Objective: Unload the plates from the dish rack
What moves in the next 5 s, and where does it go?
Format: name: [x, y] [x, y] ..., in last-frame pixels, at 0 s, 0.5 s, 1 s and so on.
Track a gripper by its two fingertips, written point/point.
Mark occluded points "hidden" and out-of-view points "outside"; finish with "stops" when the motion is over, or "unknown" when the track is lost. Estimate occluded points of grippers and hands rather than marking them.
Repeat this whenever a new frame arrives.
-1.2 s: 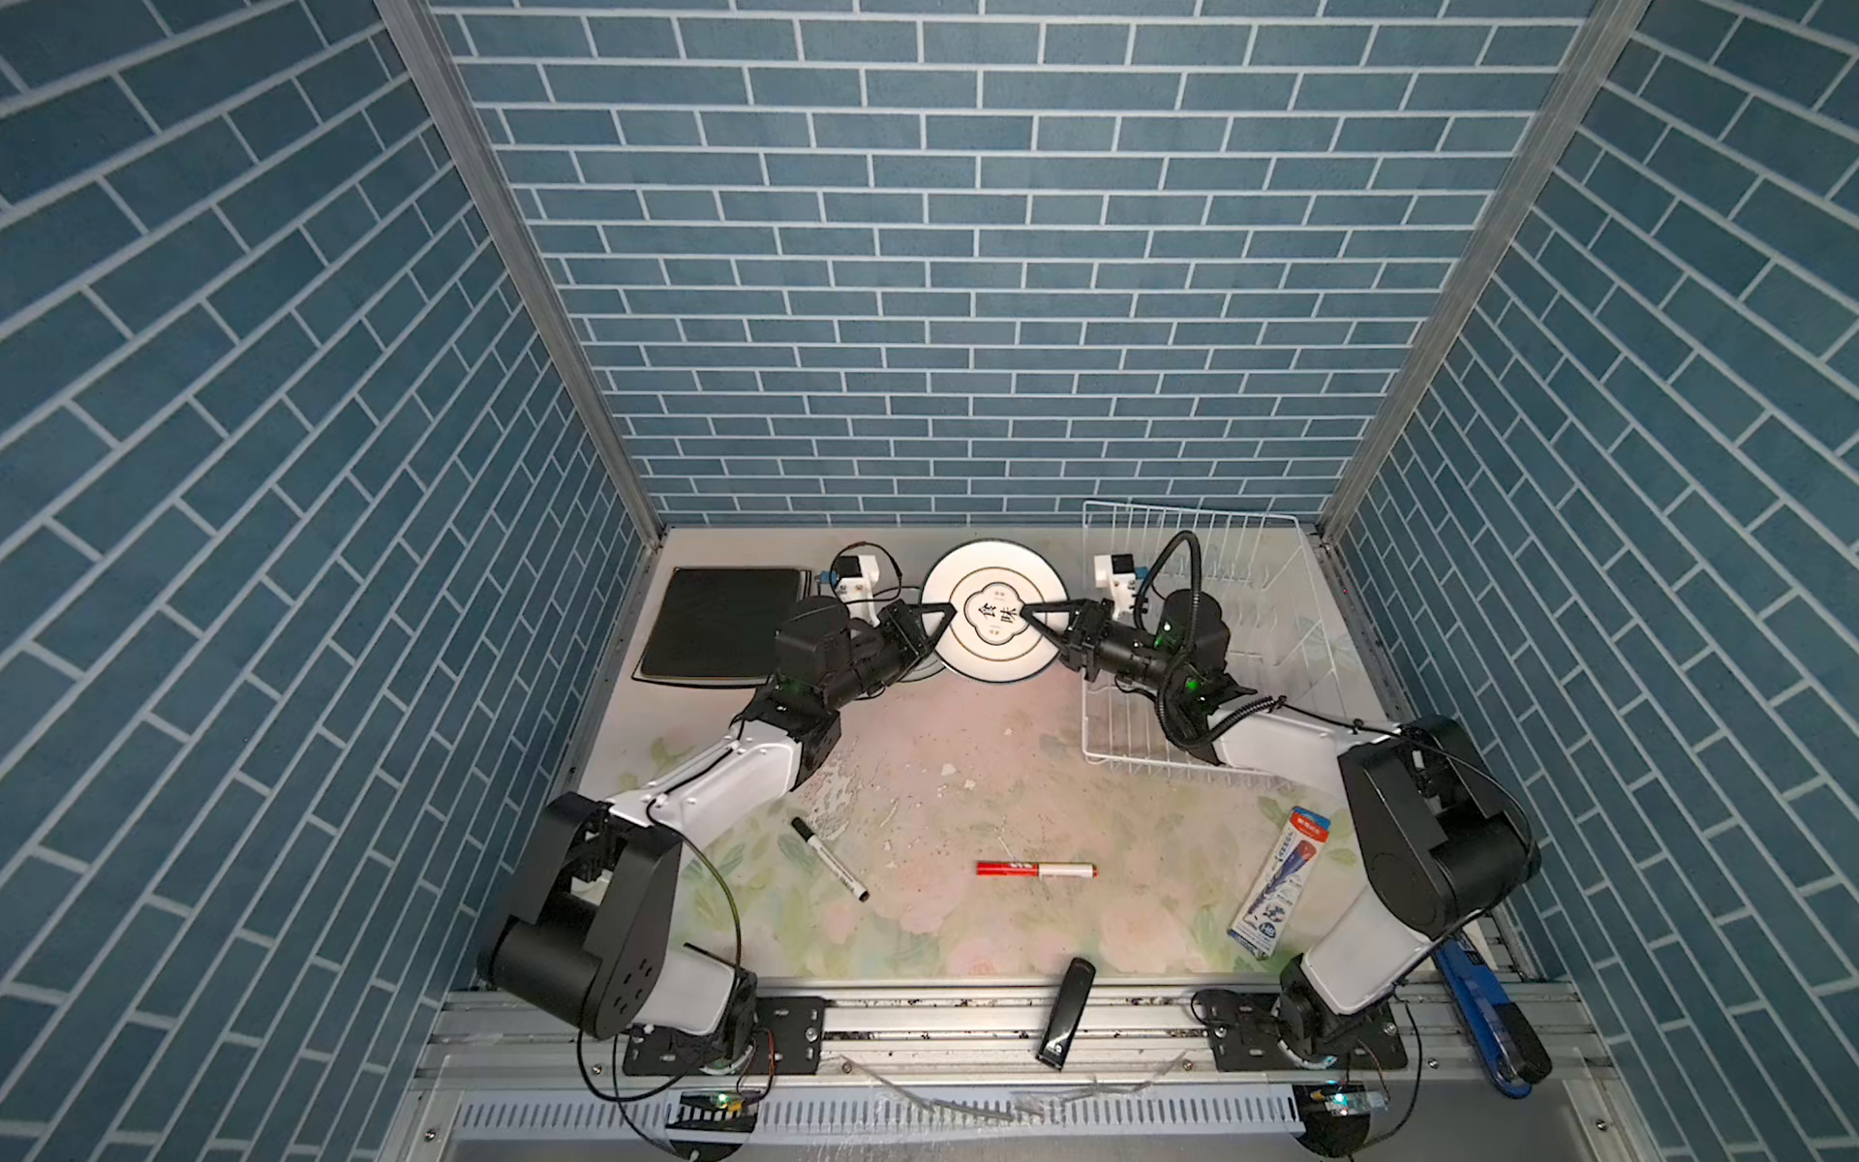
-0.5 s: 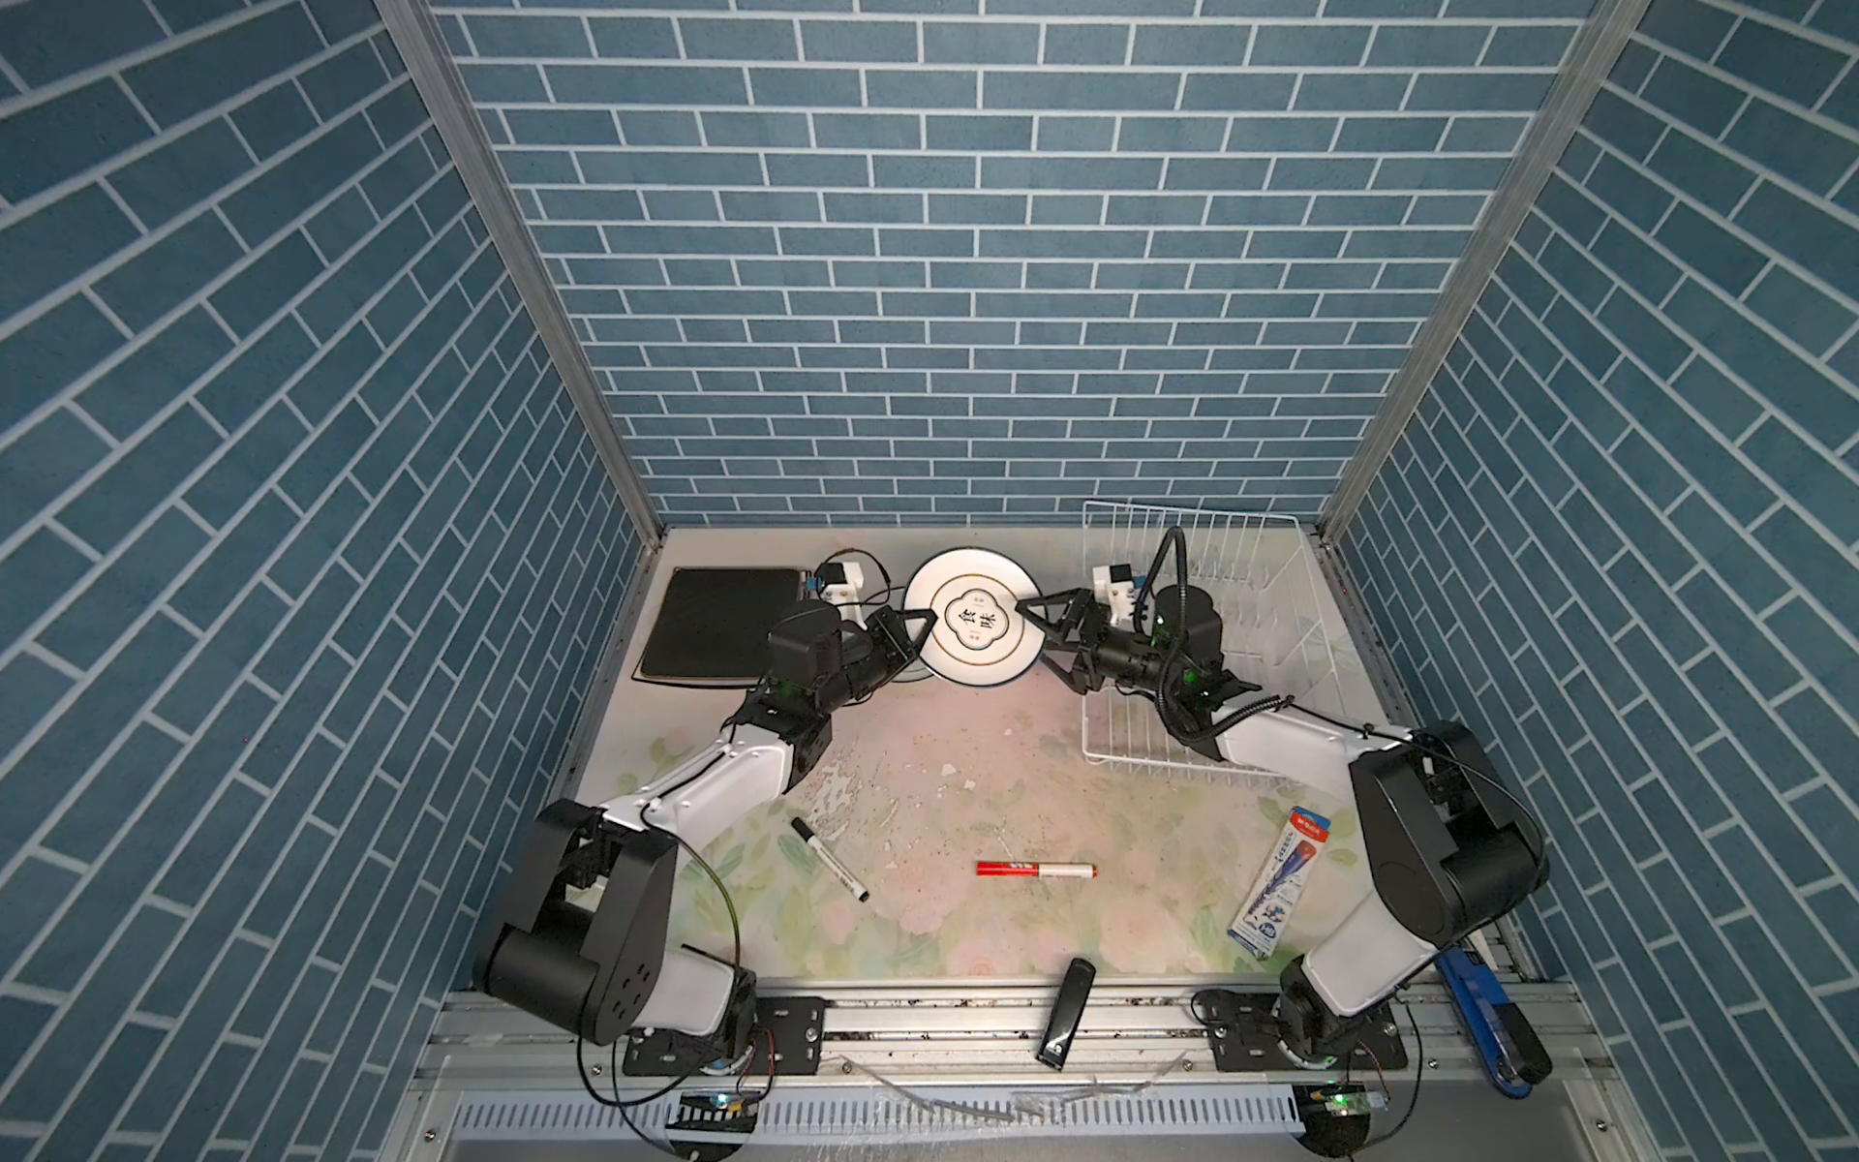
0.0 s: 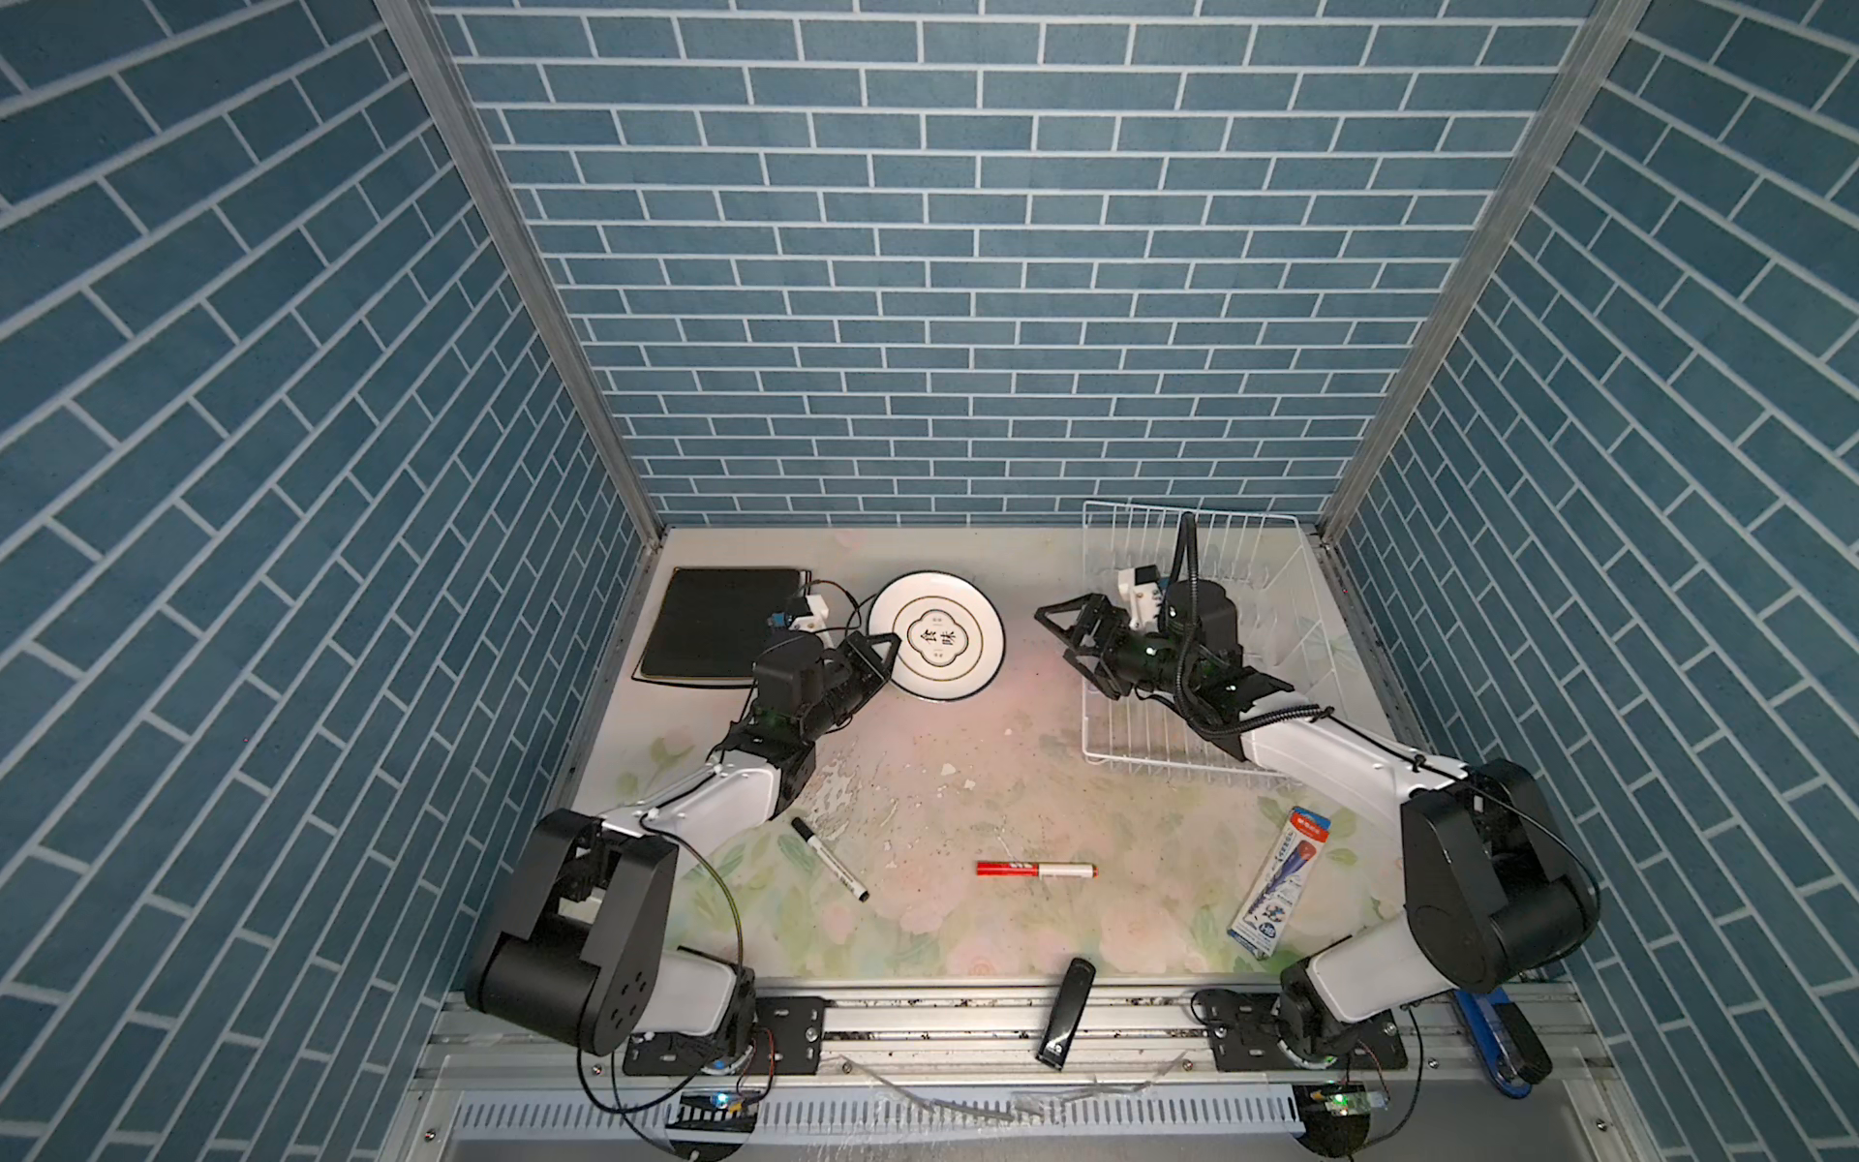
robot's left gripper: [895, 641]/[897, 638] [876, 647]/[878, 644] [866, 649]/[869, 646] [866, 651]/[869, 648] [872, 637]/[874, 634] [870, 624]/[872, 620] [871, 624]/[874, 621] [870, 623]/[872, 620] [868, 625]/[874, 618] [862, 634]/[879, 612] [855, 640]/[883, 613]
robot's right gripper: [1040, 614]/[1067, 652] [1044, 620]/[1075, 658] [1044, 620]/[1075, 658] [1034, 606]/[1062, 643] [1024, 598]/[1051, 635] [1014, 596]/[1041, 633] stops

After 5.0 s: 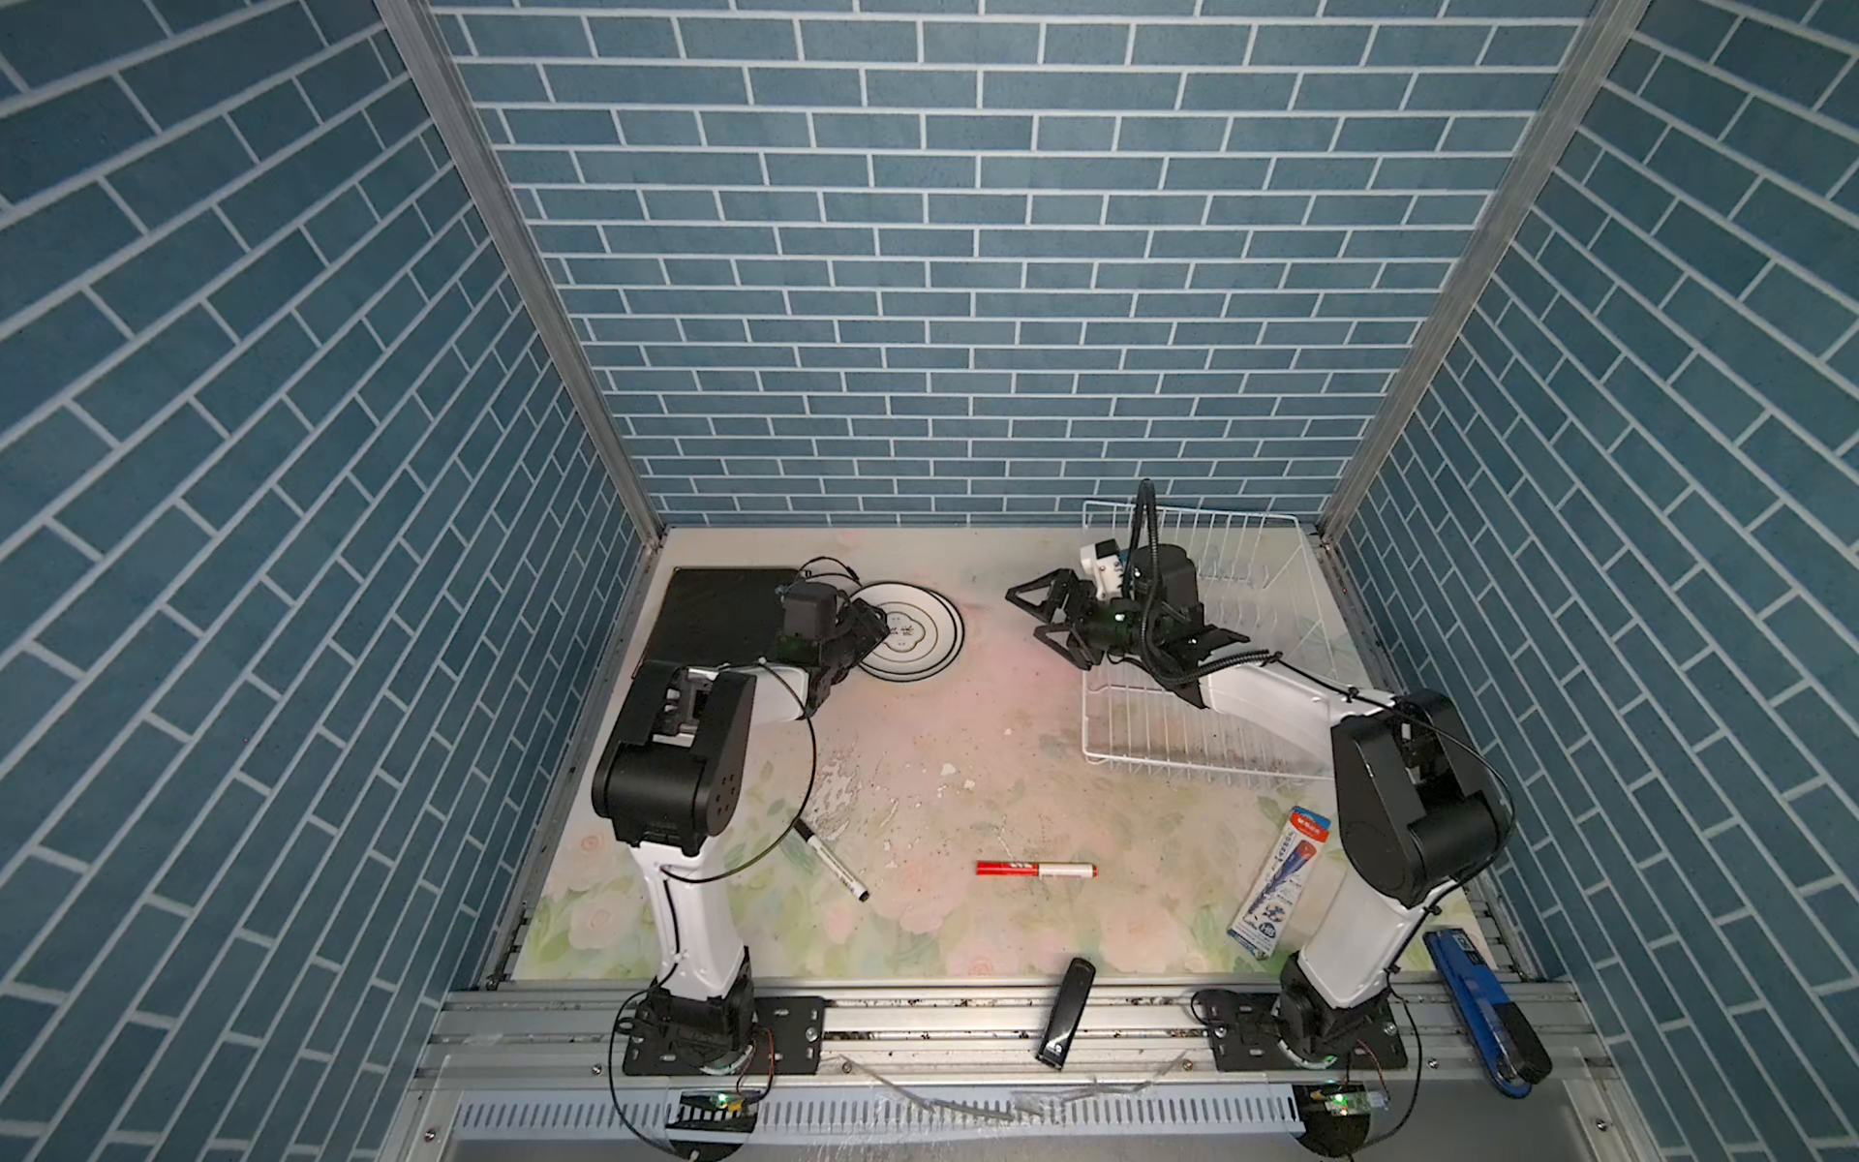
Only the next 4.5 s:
robot's left gripper: [854, 640]/[883, 613] [840, 646]/[878, 620] [840, 649]/[882, 623] [844, 646]/[885, 620] [817, 622]/[874, 594] [799, 631]/[869, 629] [769, 640]/[846, 648] [732, 659]/[811, 657] [716, 679]/[795, 676] [713, 684]/[786, 679]
robot's right gripper: [1010, 594]/[1035, 631] [1014, 587]/[1039, 623] [1022, 584]/[1047, 620] [1025, 587]/[1049, 623] [1041, 591]/[1070, 625] [1150, 619]/[1222, 619] [1255, 684]/[1338, 699] [1258, 675]/[1336, 692] [1252, 661]/[1330, 676] [1250, 658]/[1327, 673]

